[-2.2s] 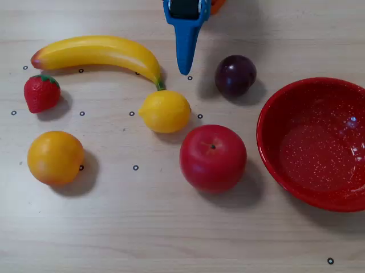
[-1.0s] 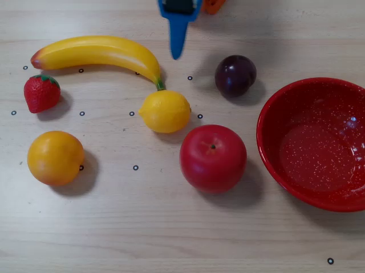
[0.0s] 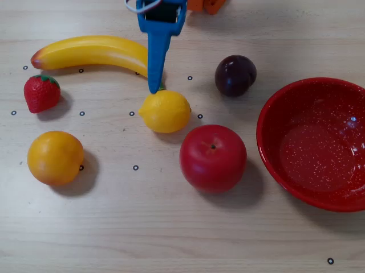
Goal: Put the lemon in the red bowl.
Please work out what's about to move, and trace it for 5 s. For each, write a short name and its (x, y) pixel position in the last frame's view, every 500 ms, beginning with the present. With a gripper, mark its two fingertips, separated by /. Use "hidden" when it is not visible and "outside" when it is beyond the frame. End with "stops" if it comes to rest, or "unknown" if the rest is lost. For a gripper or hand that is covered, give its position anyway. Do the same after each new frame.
blue robot gripper: (153, 92)/(156, 81) (148, 129)/(157, 91) (151, 150)/(161, 96) (151, 152)/(161, 96) (151, 154)/(162, 96) (150, 154)/(161, 95) (147, 150)/(159, 92) (146, 146)/(157, 90) (151, 148)/(160, 93) (157, 152)/(164, 96) (157, 151)/(164, 95)

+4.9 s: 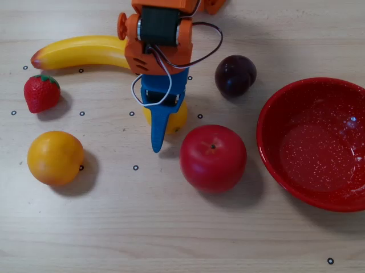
yellow lemon: (165, 111) (167, 107) (165, 115) (164, 115) (164, 90) (217, 73) (309, 63) (334, 94) (342, 135) (344, 166) (327, 162)
blue robot gripper: (156, 151)/(163, 96) (162, 148)/(167, 93) (159, 147)/(165, 97) (156, 146)/(163, 97) (155, 123)/(163, 74) (222, 104)/(208, 59) (337, 89)/(287, 50) (361, 106)/(305, 73) (362, 129)/(307, 104) (351, 143)/(301, 125) (290, 117)/(259, 104)

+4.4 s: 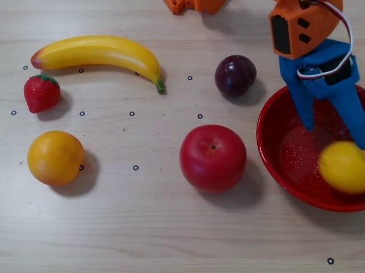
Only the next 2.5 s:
yellow lemon: (348, 167) (330, 163) (312, 158) (298, 155) stops
blue robot gripper: (363, 148)/(310, 129) (302, 123)/(268, 109) (241, 97)/(226, 88) (191, 76)/(191, 72) (187, 75)/(187, 71) (183, 74)/(183, 70)

